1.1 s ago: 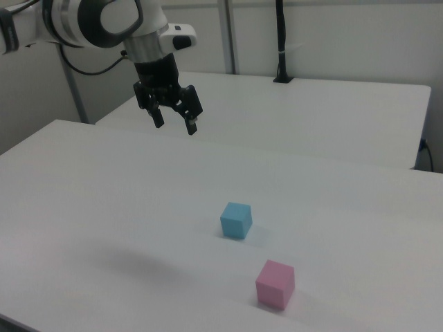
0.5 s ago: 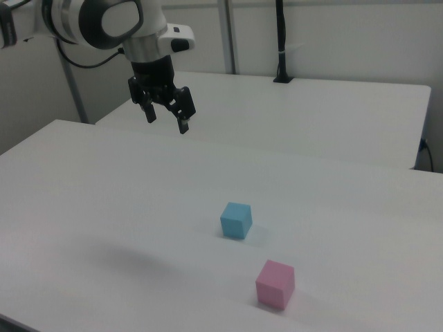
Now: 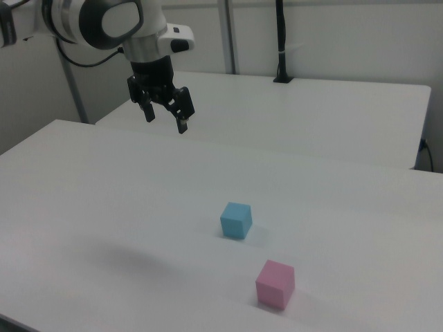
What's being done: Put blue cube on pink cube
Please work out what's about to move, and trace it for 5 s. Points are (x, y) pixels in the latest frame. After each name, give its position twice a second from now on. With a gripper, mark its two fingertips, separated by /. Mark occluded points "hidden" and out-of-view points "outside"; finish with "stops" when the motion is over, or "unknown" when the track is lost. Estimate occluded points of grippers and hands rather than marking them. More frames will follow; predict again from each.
blue cube: (236, 221) (236, 221) (236, 221) (236, 221) (236, 221) (236, 221) (236, 221) (237, 218) (240, 211) (248, 213) (262, 229)
gripper: (181, 131)/(152, 120) (172, 137)/(141, 126) (166, 134)/(134, 127) (192, 147)/(157, 140) (229, 179)/(195, 171) (243, 196)/(211, 188) (249, 214)/(218, 207) (249, 221)/(221, 215) (240, 217)/(224, 212) (250, 206)/(233, 200) (268, 224)/(248, 217)

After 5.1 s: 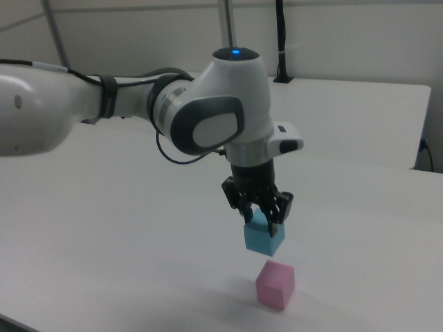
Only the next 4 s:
blue cube: (264, 232) (274, 252) (274, 262) (272, 266) stops
gripper: (271, 231)/(250, 224) (284, 255)/(263, 248) (281, 262)/(260, 255) (284, 268)/(257, 258) (291, 264)/(252, 251) (256, 201)/(221, 182) (174, 127)/(145, 112) (174, 119)/(145, 111) (175, 128)/(146, 120)

